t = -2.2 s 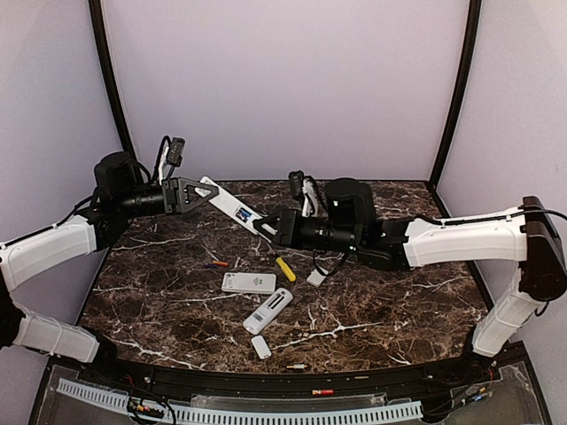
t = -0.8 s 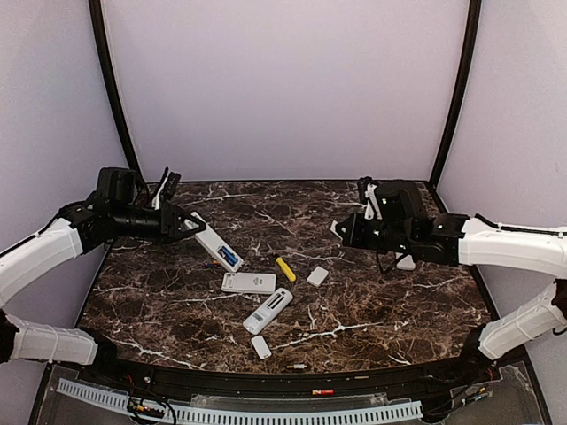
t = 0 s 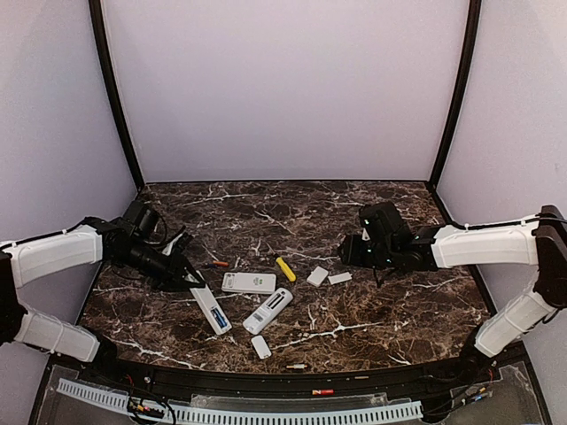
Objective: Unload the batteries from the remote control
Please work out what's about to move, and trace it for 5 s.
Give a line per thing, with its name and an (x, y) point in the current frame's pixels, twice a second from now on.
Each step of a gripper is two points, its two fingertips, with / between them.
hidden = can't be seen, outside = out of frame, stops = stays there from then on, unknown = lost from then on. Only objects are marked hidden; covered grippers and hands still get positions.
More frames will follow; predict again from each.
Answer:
robot's left gripper: (200, 288)/(204, 285) (204, 293)/(209, 291) (204, 296)/(211, 291) (186, 294)/(206, 285) (161, 253)/(187, 241) (152, 210)/(177, 200) (157, 237)/(178, 224) (157, 231)/(178, 217) (173, 253)/(191, 236) (185, 266)/(201, 252) (189, 277)/(206, 265)
robot's right gripper: (339, 249)/(356, 252) (338, 241)/(361, 245) (338, 232)/(362, 237) (344, 224)/(368, 229) (342, 221)/(368, 221) (314, 219)/(340, 217) (272, 224)/(302, 222) (250, 225)/(280, 218) (251, 231)/(277, 221) (247, 253)/(270, 242) (280, 266)/(300, 259)

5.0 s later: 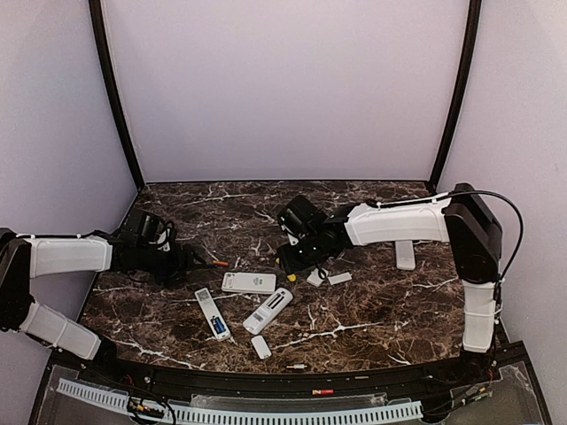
yellow-handled screwdriver: (283, 265) (283, 265) (283, 265) (285, 254) (267, 234) (254, 230) (251, 230) (250, 226) (246, 217) (244, 202) (242, 192)
robot's left gripper: (189, 277)/(206, 264) (189, 273)/(206, 260) (189, 270)/(206, 257) (184, 252)/(203, 240) (205, 196)/(215, 195) (224, 201)/(225, 201) (225, 205)/(226, 204) (228, 203)/(228, 202) (226, 199)/(226, 199) (214, 180)/(214, 180) (210, 174)/(209, 174)
robot's right gripper: (282, 266)/(301, 259) (279, 266)/(293, 261) (284, 272)/(292, 268) (286, 269)/(290, 267) (271, 227)/(274, 226) (259, 243)/(260, 242) (257, 240)/(258, 239) (255, 236)/(255, 235) (253, 238)/(259, 232) (258, 208)/(265, 210) (246, 191)/(249, 194)

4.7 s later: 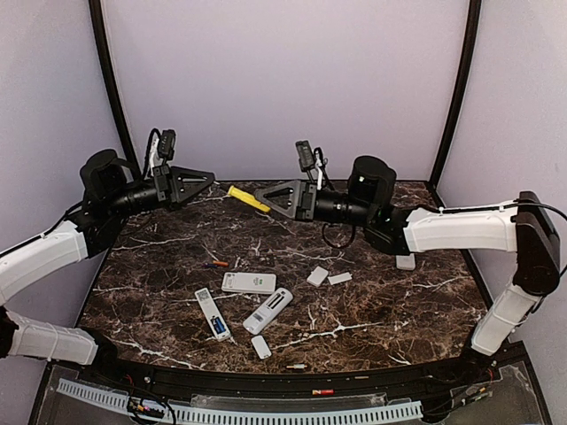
yellow-handled screwdriver: (243, 196) (242, 190) (252, 192) (265, 194) (275, 209) (282, 233) (276, 272) (270, 285) (279, 280) (283, 278) (287, 275)
robot's left gripper: (213, 178)/(213, 178) (209, 174)/(209, 174) (209, 174)/(209, 174) (198, 203)/(205, 192) (189, 239)/(202, 225) (194, 290)/(211, 275) (197, 303)/(216, 288) (213, 297)/(231, 284) (209, 287)/(228, 277) (216, 299)/(241, 298) (216, 301)/(231, 304)
robot's right gripper: (256, 197)/(261, 200) (242, 192)/(245, 194) (242, 193)/(242, 193) (264, 192)/(266, 193) (283, 194)/(286, 195) (281, 237)/(285, 236) (275, 275)/(279, 274) (274, 288)/(278, 287) (283, 282)/(287, 281) (288, 279)/(292, 279) (288, 277)/(292, 277)

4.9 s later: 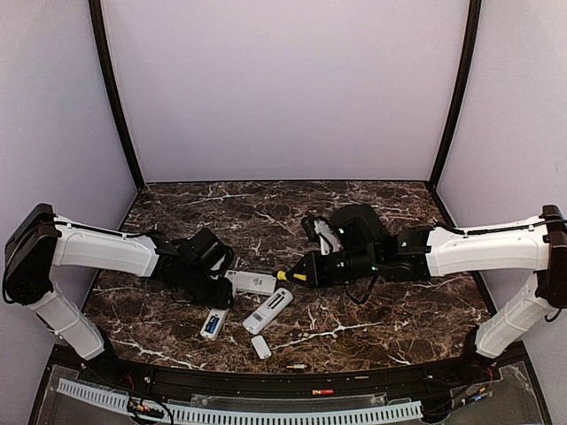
slim white remote with QR label: (219, 312) (221, 315) (235, 314) (239, 313) stops
yellow-handled screwdriver: (287, 275) (286, 274) (294, 275) (303, 275) (298, 280) (273, 296) (260, 305) (257, 308) stops
blue battery: (210, 324) (212, 327) (223, 324) (226, 321) (228, 321) (228, 321) (228, 321) (228, 321) (228, 321) hidden hidden
robot's left gripper: (216, 301)/(232, 303) (222, 305)/(233, 308) (241, 304)/(250, 309) (245, 300)/(256, 308) (223, 297)/(246, 306) (211, 318)/(233, 328) (214, 325)/(231, 332) (217, 325)/(231, 331) (220, 325)/(231, 330) stops
robot's right gripper: (288, 277)/(292, 277) (288, 276)/(292, 276) (295, 277)/(299, 278) (305, 275)/(310, 276) (299, 281)/(303, 280) (272, 300)/(277, 298) (266, 309)/(270, 307) (262, 312)/(266, 310) stops

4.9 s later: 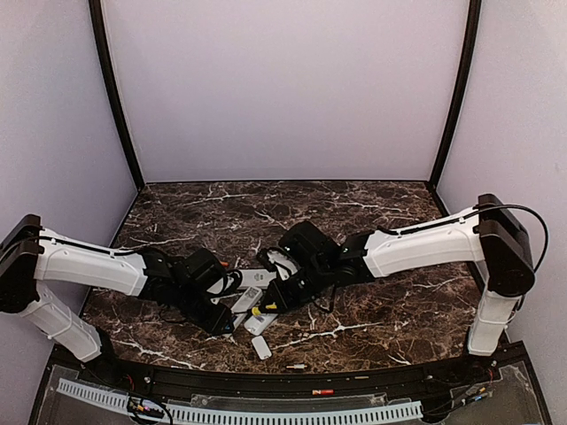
slim white remote with QR label: (239, 312) (239, 312) (239, 312) (239, 312) (238, 312) (238, 312) (238, 311) (236, 311) (235, 311) (232, 312) (227, 315)
yellow-handled screwdriver: (257, 311) (259, 309) (259, 308) (260, 306) (275, 297) (278, 296) (273, 295) (267, 295) (260, 295) stops
robot's left gripper: (222, 326)/(232, 331) (221, 326)/(232, 331) (221, 326)/(232, 331) (213, 315)/(234, 324) (208, 306)/(233, 311) (208, 313)/(231, 313) (209, 316)/(232, 315) (210, 317)/(233, 316) (214, 325)/(236, 323) (217, 315)/(238, 312) (194, 298)/(218, 292)
robot's right gripper: (262, 311)/(265, 310) (262, 310)/(265, 309) (252, 310)/(255, 309) (262, 307)/(265, 306) (279, 298)/(283, 297) (285, 298)/(290, 297) (281, 296)/(286, 295) (284, 297)/(288, 297) (270, 296)/(275, 296) (242, 298)/(246, 297) (259, 290)/(264, 288)

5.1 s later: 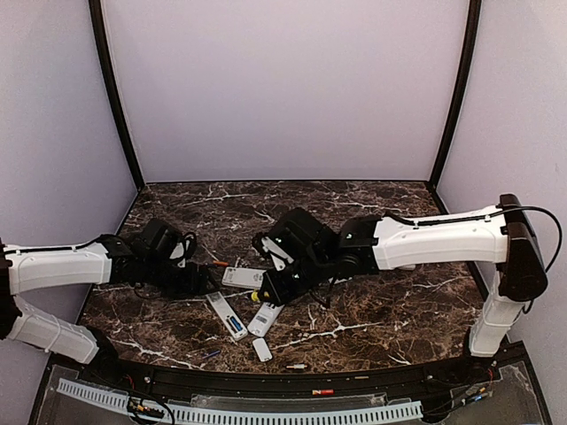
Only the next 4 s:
yellow-handled screwdriver: (256, 296) (258, 319) (256, 319) (254, 319) stops
robot's left gripper: (197, 293)/(218, 288) (200, 295)/(219, 293) (204, 298)/(220, 295) (205, 299)/(219, 297) stops
robot's right gripper: (260, 298)/(265, 296) (264, 321)/(269, 318) (261, 321)/(266, 318) (260, 323)/(264, 320) (258, 323)/(262, 320) stops

